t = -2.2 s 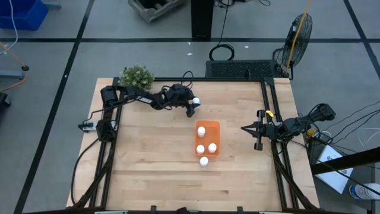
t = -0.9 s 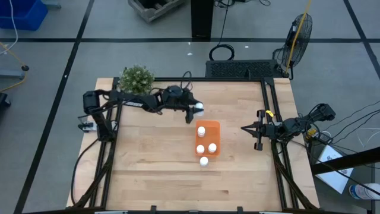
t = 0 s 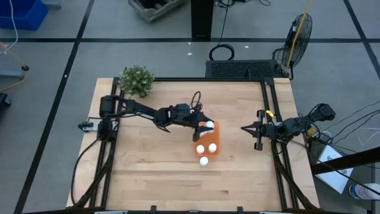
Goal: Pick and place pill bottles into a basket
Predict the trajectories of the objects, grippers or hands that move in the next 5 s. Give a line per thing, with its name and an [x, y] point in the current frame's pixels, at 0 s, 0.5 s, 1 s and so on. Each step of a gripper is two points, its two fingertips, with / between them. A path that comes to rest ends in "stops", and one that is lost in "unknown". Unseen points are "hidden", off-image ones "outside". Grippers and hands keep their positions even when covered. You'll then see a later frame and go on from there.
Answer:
white pill bottle: [204, 161] [204, 161] [204, 161] [204, 168] [205, 178] stops
robot's left gripper: [213, 123]/[213, 129] [213, 123]/[213, 129] [212, 122]/[213, 129] [213, 124]/[213, 134] [215, 127]/[215, 136] [196, 127]/[195, 134] [171, 113]/[171, 114] [164, 112]/[164, 113] [161, 112]/[161, 112] stops
robot's right gripper: [241, 128]/[241, 128] [241, 128]/[241, 128] [241, 128]/[241, 128] [241, 128]/[241, 128] [241, 128]/[241, 128] [241, 128]/[241, 128] [241, 128]/[241, 128] [252, 129]/[252, 128] [250, 120]/[249, 120] [219, 129]/[222, 120] [211, 148]/[210, 139]

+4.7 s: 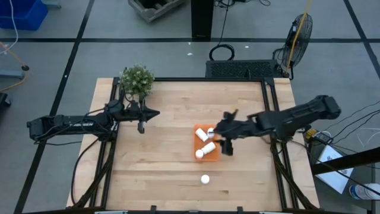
white pill bottle: [208, 149] [208, 149] hidden hidden hidden hidden hidden hidden hidden [209, 139] [211, 138]
robot's right gripper: [213, 140]/[214, 130] [213, 149]/[211, 141] [211, 153]/[208, 145] [207, 154]/[203, 147] [205, 151]/[201, 145] [204, 150]/[202, 146] [207, 151]/[205, 145] [210, 149]/[208, 144] [206, 144]/[205, 138] [203, 143]/[202, 137] [207, 140]/[207, 134]

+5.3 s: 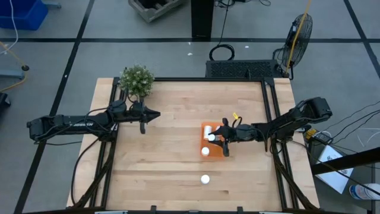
white pill bottle: [213, 137] [214, 140] [215, 146] [215, 149] [216, 149] [217, 149] [216, 149] [215, 148] [214, 148] [213, 147] [211, 146]
robot's right gripper: [208, 140]/[208, 135] [209, 142]/[209, 137] [209, 143]/[209, 136] [210, 144]/[210, 138] [212, 143]/[212, 136] [214, 149]/[216, 144] [215, 151]/[218, 146] [216, 153]/[219, 146] [218, 153]/[219, 148] [212, 155]/[214, 146] [213, 151]/[214, 145]

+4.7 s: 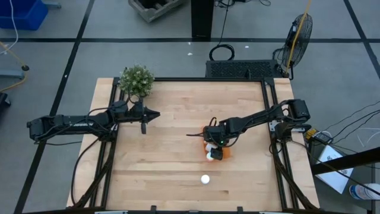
white pill bottle: [212, 147] [210, 145] [207, 138] [204, 130] [202, 122] [201, 123] [201, 124] [200, 128] stops
robot's left gripper: [160, 113]/[160, 115] [160, 113]/[160, 115] [160, 113]/[161, 114] [166, 115]/[166, 117] [190, 116]/[191, 122] [201, 124]/[202, 130] [201, 125]/[202, 130] [200, 130]/[200, 134] [202, 128]/[201, 133] stops
robot's right gripper: [212, 153]/[214, 144] [212, 150]/[213, 145] [213, 139]/[214, 134] [211, 128]/[210, 122] [205, 122]/[204, 117] [204, 122]/[203, 117] [205, 124]/[204, 119] [208, 127]/[209, 117] [211, 134]/[213, 124] [210, 133]/[210, 123] [206, 135]/[205, 125]

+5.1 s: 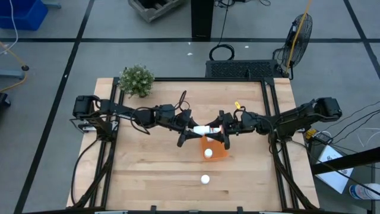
white pill bottle: [202, 130] [207, 131] [215, 136] hidden hidden hidden [222, 146] [221, 147] [221, 147] [221, 146] [222, 143]
robot's left gripper: [203, 129]/[202, 135] [202, 126]/[201, 137] [200, 126]/[199, 138] [198, 123]/[198, 135] stops
robot's right gripper: [205, 134]/[205, 126] [210, 133]/[210, 128] [218, 139]/[219, 134] [220, 145]/[221, 140] [220, 147]/[221, 142] [219, 151]/[221, 142] [213, 145]/[216, 137] [205, 138]/[209, 132] [204, 141]/[210, 136] [209, 139]/[215, 134] [209, 140]/[214, 134]

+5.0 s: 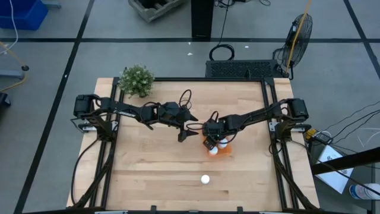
robot's right gripper: [209, 140]/[214, 134] [206, 139]/[211, 134] [206, 138]/[210, 134] [203, 139]/[209, 133] [200, 133]/[207, 128] [201, 134]/[208, 130] [205, 135]/[209, 132] [204, 133]/[207, 131] [206, 134]/[206, 134] [201, 135]/[205, 130] [202, 137]/[206, 132]

